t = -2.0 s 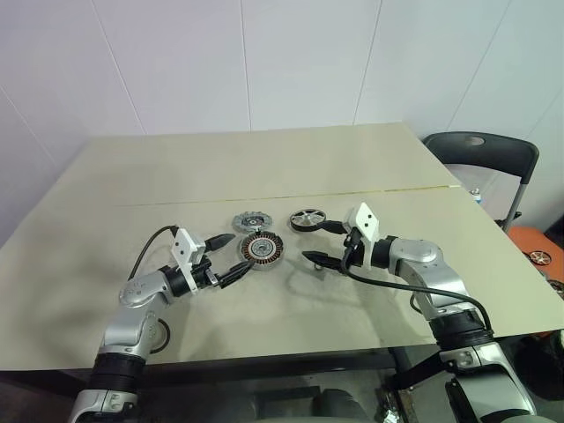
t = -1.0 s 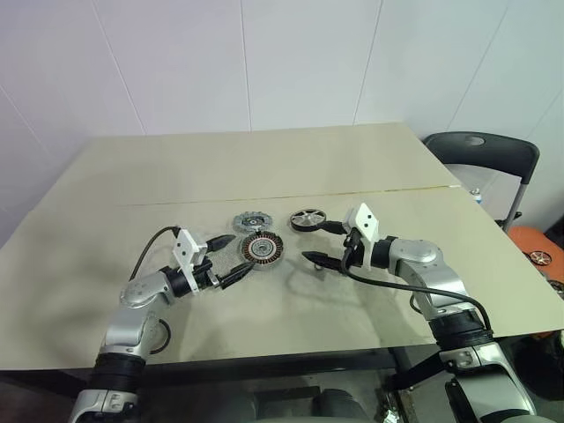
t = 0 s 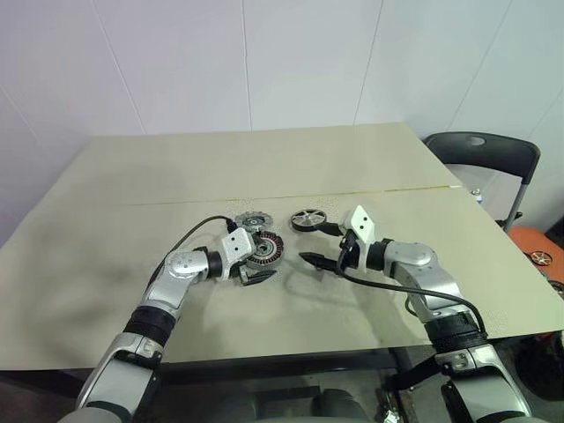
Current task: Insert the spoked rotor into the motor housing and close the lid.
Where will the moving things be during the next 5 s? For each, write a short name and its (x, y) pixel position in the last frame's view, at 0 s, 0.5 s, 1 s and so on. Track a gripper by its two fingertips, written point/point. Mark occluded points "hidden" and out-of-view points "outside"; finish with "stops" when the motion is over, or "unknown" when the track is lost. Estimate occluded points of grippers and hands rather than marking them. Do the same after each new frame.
motor housing with copper coils: (262, 250) (262, 250) (256, 256) (252, 268) stops
round grey metal lid: (252, 222) (252, 222) (247, 228) (245, 238) stops
small metal ring bearing: (318, 266) (318, 266) (318, 266) (318, 266) (318, 266) (318, 266) (317, 267) (275, 234) (256, 266) stops
left gripper: (263, 241)/(277, 271) (269, 253)/(277, 263) (270, 266)/(274, 272) (262, 277)/(267, 284) (252, 254)/(260, 266) (245, 244)/(252, 257) (221, 238)/(231, 248) (214, 234)/(225, 243) (215, 238)/(226, 248) stops
right gripper: (314, 226)/(299, 254) (313, 224)/(297, 251) (312, 225)/(296, 253) (314, 229)/(299, 257) (331, 244)/(317, 270) (324, 254)/(312, 277) (315, 261)/(310, 272) (271, 227)/(268, 238) (255, 256)/(252, 266) (251, 255)/(248, 265) (250, 255)/(247, 267)

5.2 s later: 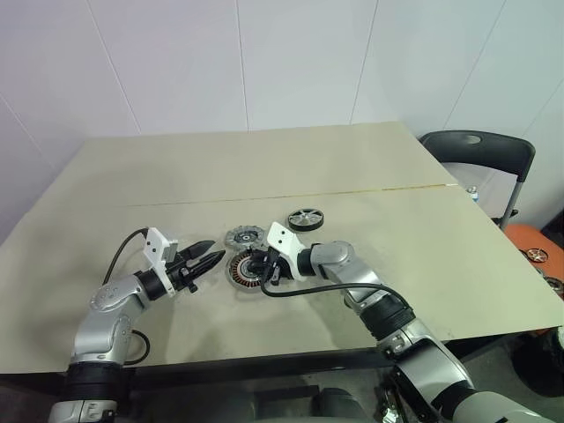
right gripper: (249, 256)/(247, 268) (248, 256)/(245, 268) (247, 257)/(243, 269) (245, 257)/(241, 270) (246, 255)/(243, 270) (246, 257)/(243, 267) (246, 263)/(244, 269) (247, 264)/(245, 269) (241, 257)/(240, 262) (254, 248)/(254, 252) (324, 236)/(325, 240)

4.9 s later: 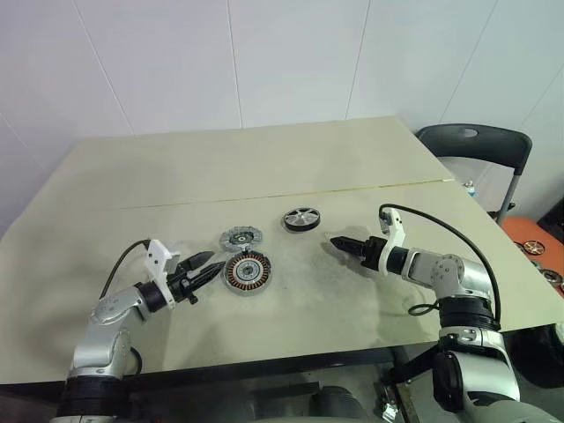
spoked rotor: (302, 219) (300, 219) (285, 234) (263, 252) (242, 270) (239, 267) (237, 262) (240, 261) (243, 261) (247, 261) (247, 265)
left gripper: (214, 252)/(226, 262) (222, 249)/(233, 259) (219, 250)/(230, 259) (214, 252)/(226, 261) (210, 254)/(221, 263) (201, 255)/(213, 264) (190, 254)/(202, 263) (187, 254)/(199, 263) (187, 254)/(199, 262) (188, 253)/(200, 262) (192, 254)/(204, 262)
right gripper: (330, 239)/(331, 242) (300, 226)/(301, 231) (274, 238)/(274, 242) (259, 260)/(261, 264) (245, 281)/(247, 285) (239, 277)/(241, 282) (237, 272)/(238, 278) (240, 270)/(242, 276) (249, 270)/(251, 274) (257, 269)/(259, 273) (248, 277)/(250, 281)

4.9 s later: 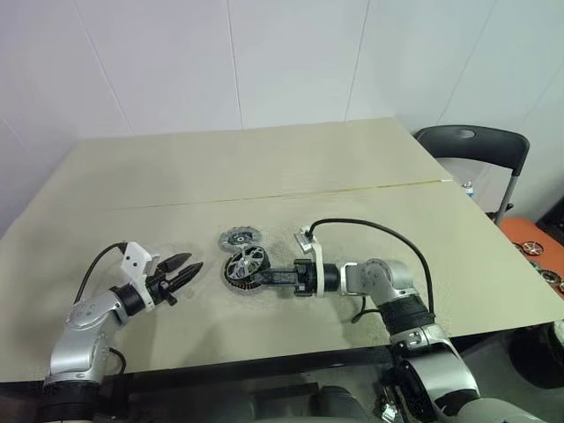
round grey metal lid: (240, 239) (238, 239) (238, 239) (238, 239) (239, 236) (243, 237) (247, 236) stops
spoked rotor: (247, 264) (246, 266) (243, 263) (243, 263) (240, 260) (245, 260) (242, 261) (246, 255) (249, 248) (251, 245) (240, 240)
left gripper: (191, 254)/(204, 262) (193, 255)/(205, 263) (195, 256)/(207, 263) (196, 256)/(209, 265) (196, 256)/(209, 265) (199, 258)/(211, 267) (200, 259)/(212, 269) (202, 259)/(214, 269) stops
right gripper: (250, 277)/(252, 280) (241, 280)/(242, 283) (236, 270)/(239, 276) (235, 271)/(237, 277) (226, 269)/(229, 274) (237, 273)/(240, 278) (229, 280)/(232, 283) (232, 276)/(235, 279) (232, 268)/(235, 271) (238, 265)/(241, 269) (223, 255)/(227, 259)

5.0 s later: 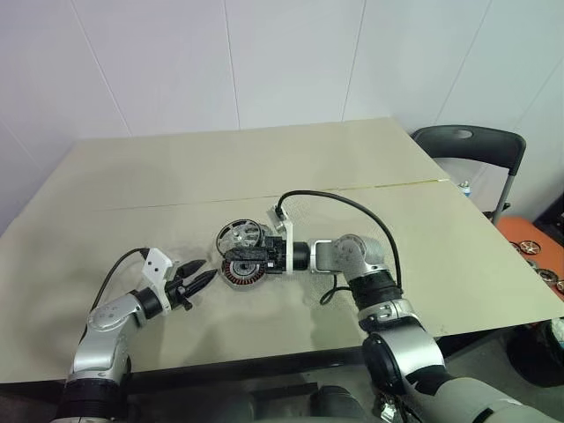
spoked rotor: (240, 240) (240, 242) (238, 245) (236, 249) (237, 257) (236, 258) (236, 259) (234, 259) (235, 253) (236, 249) (239, 247)
left gripper: (206, 260)/(218, 270) (199, 261)/(211, 270) (192, 261)/(204, 270) (188, 262)/(200, 271) (187, 263)/(198, 271) (191, 263)/(203, 272) (195, 263)/(207, 273) (198, 264)/(211, 273) (199, 265)/(211, 274) stops
right gripper: (223, 255)/(227, 259) (221, 253)/(225, 258) (219, 254)/(222, 260) (216, 255)/(220, 262) (213, 254)/(216, 263) (213, 257)/(215, 265) (212, 260)/(214, 267) (211, 262)/(212, 268) (211, 253)/(213, 259) (211, 248)/(212, 253) (214, 246)/(216, 251)

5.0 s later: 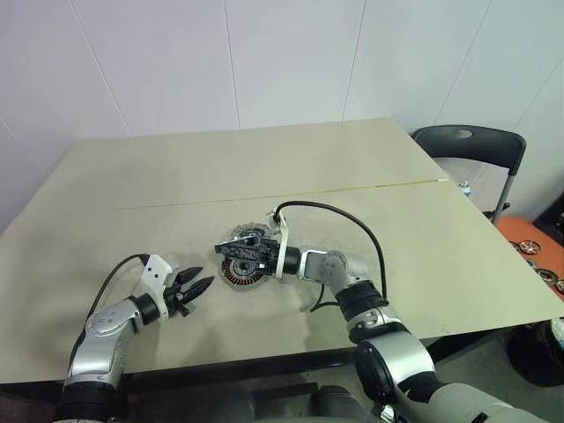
motor housing with copper coils: (242, 269) (242, 269) (244, 269) (245, 269) (245, 269) (243, 268) (244, 267) (245, 266) (245, 266) (253, 267) (254, 268)
small metal ring bearing: (243, 266) (243, 266) hidden hidden hidden (244, 266) (245, 265) hidden hidden hidden (256, 265)
spoked rotor: (239, 247) (241, 246) (241, 262) (241, 262) (241, 260) (237, 252) (237, 251) (233, 252) (228, 252) (234, 247) (243, 234)
right gripper: (214, 246)/(216, 251) (218, 244)/(219, 249) (227, 269)/(229, 274) (221, 267)/(224, 272) (217, 263)/(219, 268) (213, 249)/(215, 255) (215, 248)/(217, 254) (216, 251)/(218, 258) (217, 254)/(219, 261) (224, 247)/(227, 253) (236, 228)/(235, 236)

